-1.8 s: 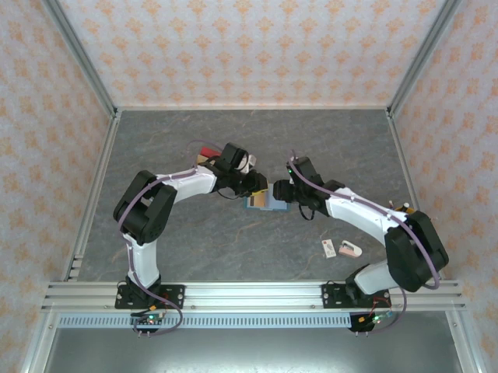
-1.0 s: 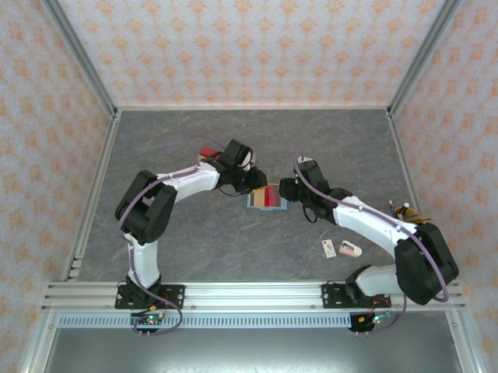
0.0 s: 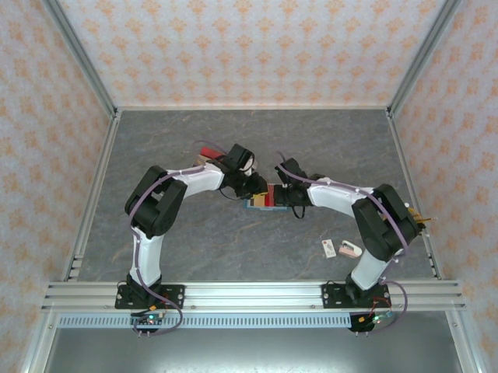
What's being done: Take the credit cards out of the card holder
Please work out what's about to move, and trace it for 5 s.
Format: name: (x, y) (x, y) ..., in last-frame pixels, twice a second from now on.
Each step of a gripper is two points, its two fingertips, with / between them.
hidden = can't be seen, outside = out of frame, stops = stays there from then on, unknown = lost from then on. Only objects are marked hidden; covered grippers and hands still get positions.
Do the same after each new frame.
red credit card: (272, 195) (272, 195) (270, 194) (265, 193) (257, 190) (238, 176) (218, 163) (214, 158) stops
robot's left gripper: (263, 194)/(267, 192) (264, 196)/(269, 194) (268, 195)/(271, 193) (266, 193)/(267, 193) (255, 191)/(255, 191) (225, 177)/(225, 177) (207, 162)/(208, 161) (210, 154)/(210, 153) stops
robot's right gripper: (280, 198)/(282, 198) (280, 199)/(282, 199) (280, 199)/(282, 199) (280, 198)/(282, 198) (278, 198)/(281, 198) (273, 193)/(288, 195) (274, 192)/(297, 194) (273, 191)/(297, 193) (273, 193)/(296, 196) stops

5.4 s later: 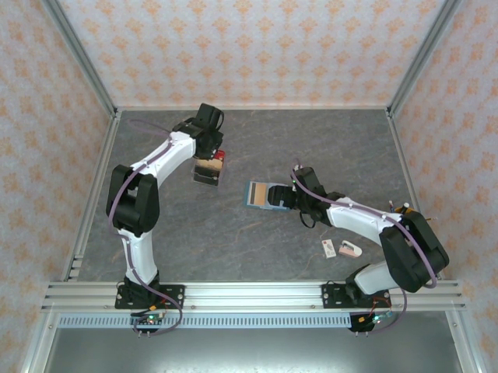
blue card holder: (267, 196) (267, 196) (267, 196) (267, 197) (267, 204) stops
gold card with black stripe: (258, 194) (258, 194) (258, 194) (257, 194) (256, 203) stops
robot's left gripper: (211, 150)/(214, 145) (201, 164)/(214, 153) (186, 187)/(210, 172) (188, 196)/(211, 182) (195, 196)/(217, 183) (226, 202)/(237, 197) (245, 201)/(248, 199) stops
robot's right gripper: (273, 194)/(296, 196) (271, 195)/(290, 196) (251, 185)/(266, 187) (252, 186)/(267, 188) (251, 194)/(263, 196) (256, 193)/(268, 196) (261, 198)/(266, 199) (262, 203)/(266, 203) stops

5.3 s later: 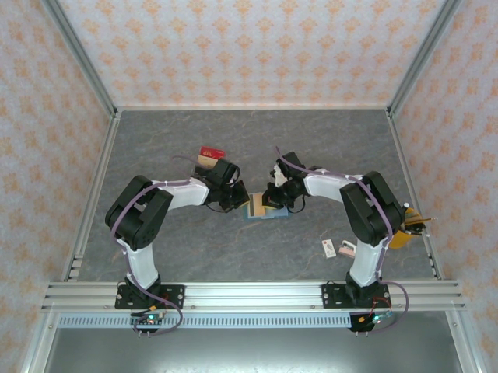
gold card with black stripe: (257, 205) (257, 204) (261, 204) (271, 200) (263, 187) (256, 176) (251, 174) (234, 174) (208, 169) (208, 166) (209, 165)
robot's left gripper: (247, 202)/(247, 202) (246, 202)/(247, 202) (246, 202)/(246, 202) (245, 202)/(247, 200) (235, 178)/(247, 170) (246, 175)/(254, 167) (250, 170)/(250, 170) (228, 170)/(228, 170) (201, 165)/(201, 164) (204, 157)/(204, 157) (205, 161)/(205, 161)
robot's right gripper: (263, 205)/(264, 206) (263, 205)/(263, 205) (267, 205)/(267, 205) (275, 200)/(275, 200) (271, 188)/(271, 188) (263, 177)/(263, 177) (262, 175)/(262, 175) (269, 180)/(284, 186) (275, 188)/(295, 194) stops

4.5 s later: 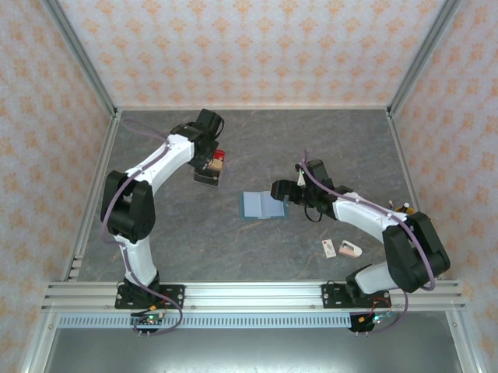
blue card holder: (264, 204) (264, 204) (264, 204) (264, 204) (264, 204) (264, 204) (264, 204) (269, 205) (276, 207) (280, 206) (282, 206)
robot's left gripper: (204, 158)/(204, 157) (205, 161)/(205, 161) (206, 160)/(207, 157) (210, 155)/(215, 148) (203, 171)/(215, 162) (234, 192)/(242, 188) (243, 204)/(247, 203) (252, 200)/(252, 200) (255, 196)/(259, 194) (200, 159)/(219, 151) (131, 180)/(160, 168)
robot's right gripper: (275, 190)/(296, 194) (275, 190)/(297, 193) (275, 190)/(296, 193) (274, 192)/(296, 196) (264, 198)/(284, 197) (259, 203)/(270, 202) (262, 204)/(271, 204) (264, 204)/(270, 204) (266, 201)/(272, 201) (289, 159)/(318, 163) (333, 158)/(363, 166)

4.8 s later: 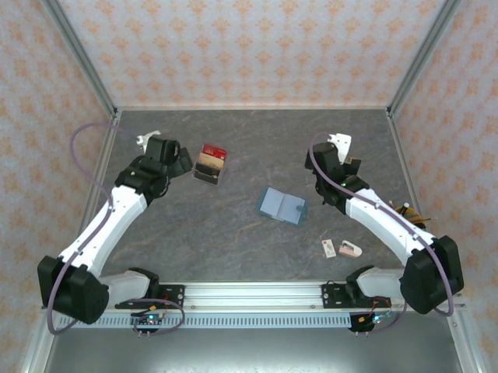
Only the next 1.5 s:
robot's left gripper: (152, 167)/(182, 157) (117, 188)/(144, 173) (137, 178)/(165, 171) (149, 177)/(176, 174)
robot's right gripper: (319, 152)/(349, 159) (347, 166)/(375, 175) (334, 172)/(362, 176) (331, 172)/(357, 176)

